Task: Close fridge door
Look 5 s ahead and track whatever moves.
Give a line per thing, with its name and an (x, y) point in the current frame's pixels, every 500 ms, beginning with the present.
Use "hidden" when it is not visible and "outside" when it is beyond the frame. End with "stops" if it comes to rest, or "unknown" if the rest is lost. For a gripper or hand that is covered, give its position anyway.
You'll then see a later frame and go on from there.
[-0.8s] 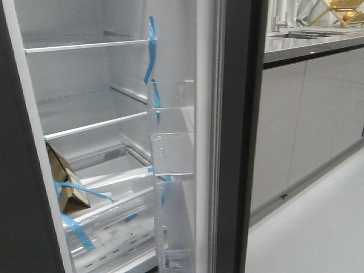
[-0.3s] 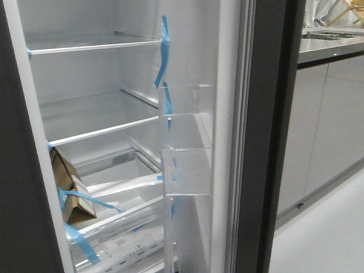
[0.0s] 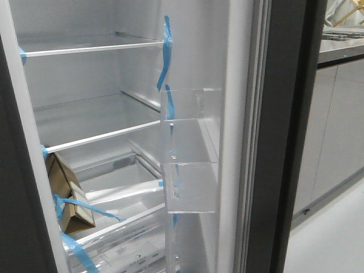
dark gray fridge door: (243, 137) (253, 136) (262, 135) (262, 135) (262, 135) (262, 135) (262, 135) (262, 135) (228, 135) (193, 135) (159, 135)

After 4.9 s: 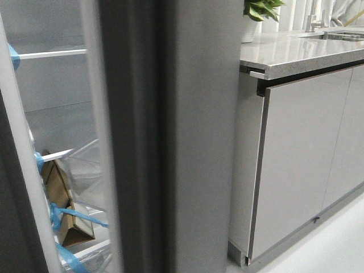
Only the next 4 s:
dark gray fridge door: (163, 135) (140, 133) (125, 131) stops

